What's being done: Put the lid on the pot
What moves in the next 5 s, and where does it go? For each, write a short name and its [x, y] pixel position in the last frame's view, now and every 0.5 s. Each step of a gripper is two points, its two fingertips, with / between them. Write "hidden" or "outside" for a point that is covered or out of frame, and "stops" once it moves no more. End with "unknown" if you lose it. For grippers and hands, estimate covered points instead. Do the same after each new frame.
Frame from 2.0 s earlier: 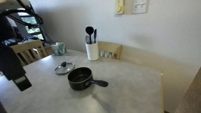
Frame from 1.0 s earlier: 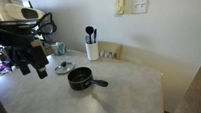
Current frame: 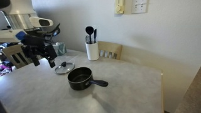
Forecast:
glass lid with black knob: [64, 68] [64, 68] [64, 68] [64, 68] [64, 68] [64, 68] [64, 68] [61, 65] [60, 61] [64, 62] [73, 72]
gripper: [53, 66]/[38, 65] [58, 60]/[48, 59] [63, 59]/[53, 59] [65, 60]/[55, 60] [67, 63]/[58, 63] [69, 63]/[61, 63] [68, 64]/[63, 64] [65, 63]/[61, 63] [60, 56]/[56, 56] [67, 57]/[63, 57] [76, 66]/[71, 66]

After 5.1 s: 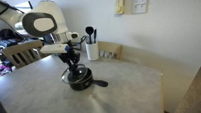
glass lid with black knob: [74, 73] [75, 76] [75, 75] [77, 73] [78, 73] [79, 73] [79, 73] [79, 73] [79, 73] [79, 73] [81, 72]
gripper: [77, 67]/[72, 67] [78, 71]/[73, 71] [78, 69]/[72, 69] [81, 68]/[75, 68] [81, 67]/[76, 68] [81, 67]/[75, 68] [83, 68]/[77, 69] [82, 68]/[77, 69] [81, 68]/[76, 68] [82, 67]/[76, 68] [84, 67]/[78, 68]

